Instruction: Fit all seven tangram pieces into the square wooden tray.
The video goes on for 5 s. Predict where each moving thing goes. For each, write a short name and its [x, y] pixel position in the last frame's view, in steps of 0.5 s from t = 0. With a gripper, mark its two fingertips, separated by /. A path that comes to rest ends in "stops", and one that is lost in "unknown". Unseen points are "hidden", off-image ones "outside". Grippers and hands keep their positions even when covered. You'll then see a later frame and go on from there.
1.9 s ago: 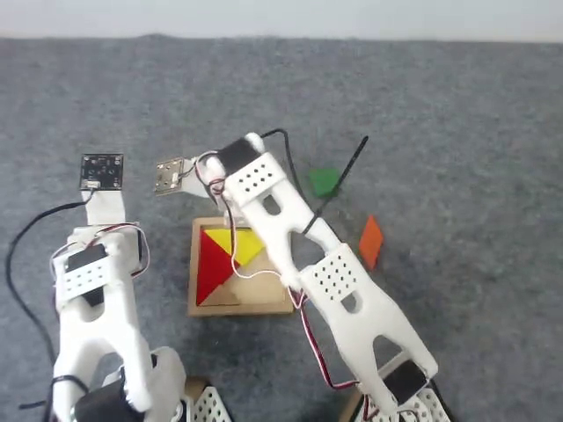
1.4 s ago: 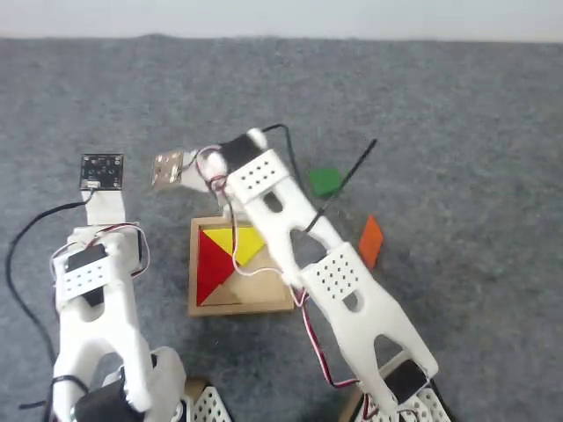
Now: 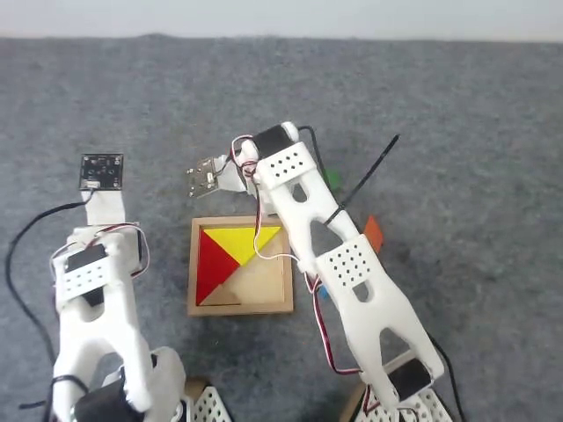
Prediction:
purple triangle piece: hidden [257, 197] hidden hidden hidden hidden hidden hidden [271, 195] stops
right gripper: [272, 210]/[268, 186] [271, 208]/[268, 185] [263, 208]/[262, 184] [251, 209]/[252, 183] [255, 210]/[255, 184] [258, 212]/[259, 185] [262, 213]/[263, 186] [272, 190]/[282, 170] [282, 193]/[298, 176] [279, 204]/[297, 188] [267, 206]/[289, 194]

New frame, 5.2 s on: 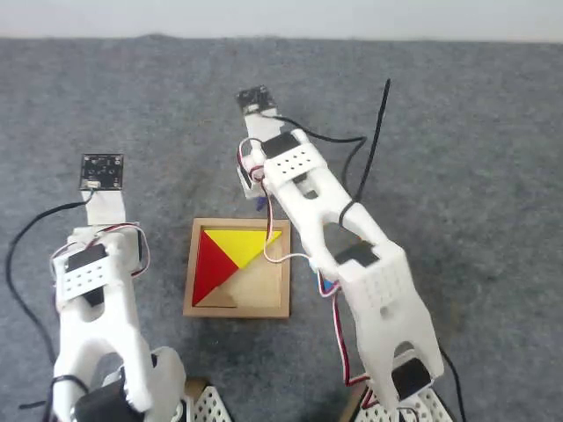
purple triangle piece: [268, 197] hidden hidden hidden hidden hidden [273, 178] [273, 191] [270, 247] [265, 285] [265, 288]
right gripper: [262, 207]/[285, 197] [259, 205]/[283, 197] [256, 203]/[280, 196] [257, 200]/[281, 194] [260, 200]/[281, 194] [263, 197]/[281, 193] [266, 185]/[283, 181] [265, 193]/[282, 187] [262, 248]/[278, 241] [257, 286]/[273, 278] [268, 286]/[284, 276]

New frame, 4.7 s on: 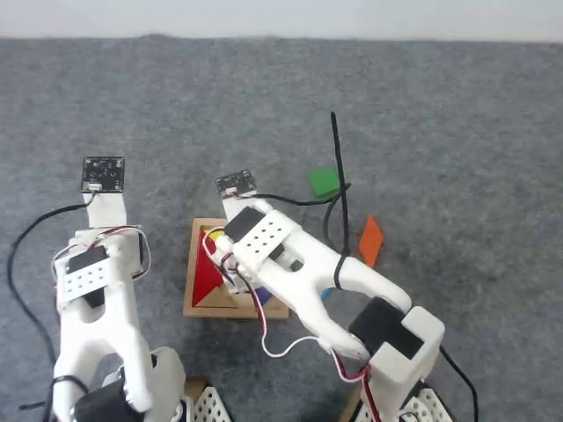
right gripper: [255, 290]/[272, 282] [277, 284]/[293, 273] [299, 277]/[313, 263] [297, 297]/[304, 281] [293, 312]/[295, 294] [283, 312]/[283, 295] [279, 315]/[279, 299] [262, 300]/[270, 287] [267, 302]/[274, 290] [267, 301]/[274, 288] [265, 298]/[272, 286]

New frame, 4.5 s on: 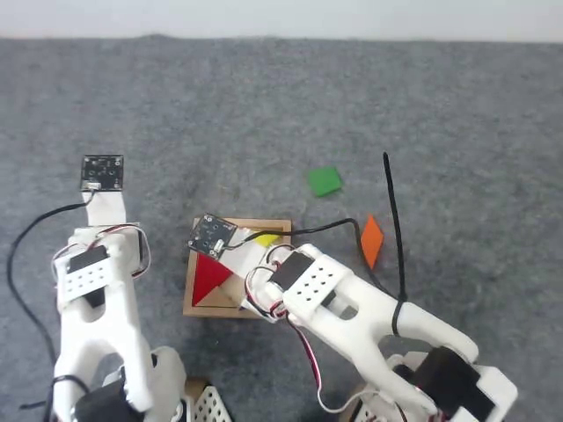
left gripper: [118, 255]/[128, 255] [118, 255]/[128, 255] [118, 255]/[128, 255] [118, 255]/[128, 255] [120, 259]/[131, 259] [131, 277]/[141, 277] [139, 289]/[150, 289] stops
right gripper: [267, 301]/[274, 288] [265, 298]/[272, 286] [263, 295]/[271, 283] [268, 287]/[277, 276] [299, 269]/[308, 258] [328, 277]/[339, 266] [357, 254]/[371, 243] [323, 211]/[343, 198] [311, 192]/[334, 176] [312, 188]/[334, 173] [318, 175]/[338, 164]

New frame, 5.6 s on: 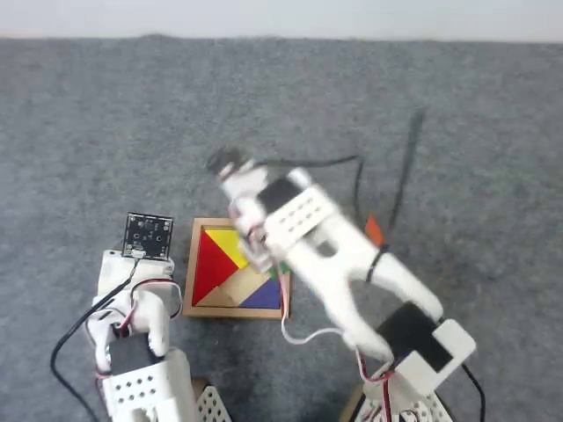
purple triangle piece: [266, 295] [266, 295] [266, 295] [266, 295] [266, 295] [264, 297] [260, 302] [255, 306] stops
green square piece: [279, 264] [256, 280] [249, 279] [254, 273] [255, 273] [247, 281] [239, 286] [230, 291] [225, 295] stops
square wooden tray: [238, 268] [238, 268] [238, 268] [238, 268] [238, 268] [237, 269] [235, 273] [233, 276] stops
right gripper: [269, 267]/[288, 256] [247, 285]/[264, 271] [240, 284]/[258, 268] [261, 264]/[275, 251] [264, 264]/[274, 254] [251, 282]/[260, 273] [256, 278]/[265, 269] [261, 274]/[270, 265] [279, 277]/[290, 265] [317, 289]/[333, 271] [317, 295]/[333, 275]

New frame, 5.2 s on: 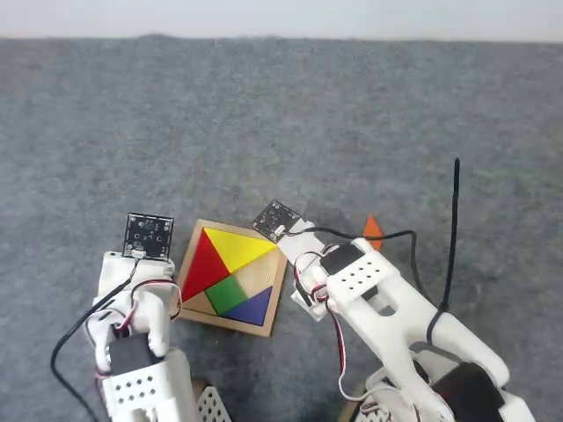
small blue triangle piece: hidden hidden [325, 283] [325, 285] hidden hidden [347, 304] stops
right gripper: [317, 297]/[333, 277] [323, 295]/[332, 271] [318, 282]/[337, 266] [315, 291]/[337, 276] [318, 295]/[337, 278] [325, 299]/[338, 279] [333, 304]/[339, 280] [331, 305]/[344, 288] [329, 306]/[349, 296] [329, 310]/[350, 300] [330, 315]/[348, 301]

